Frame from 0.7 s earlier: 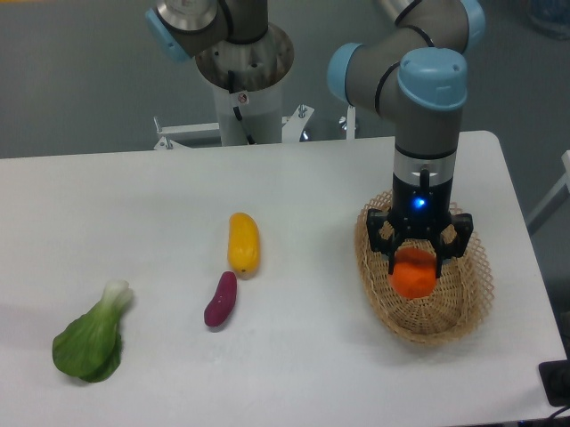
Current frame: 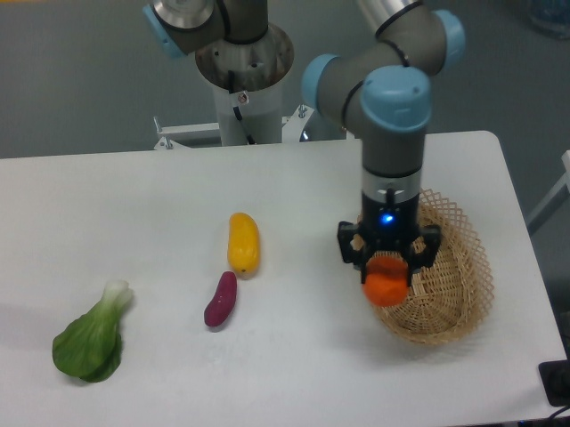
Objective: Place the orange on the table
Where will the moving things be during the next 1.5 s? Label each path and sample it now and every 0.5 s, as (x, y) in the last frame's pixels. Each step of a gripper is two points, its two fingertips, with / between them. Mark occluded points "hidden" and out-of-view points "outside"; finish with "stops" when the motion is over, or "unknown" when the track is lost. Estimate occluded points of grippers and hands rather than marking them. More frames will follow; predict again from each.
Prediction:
orange: (386, 281) (322, 310) (302, 318) (281, 326)
black robot gripper: (364, 280)/(409, 283) (301, 310)/(343, 311) (282, 317)/(322, 319) (263, 324)/(301, 327)

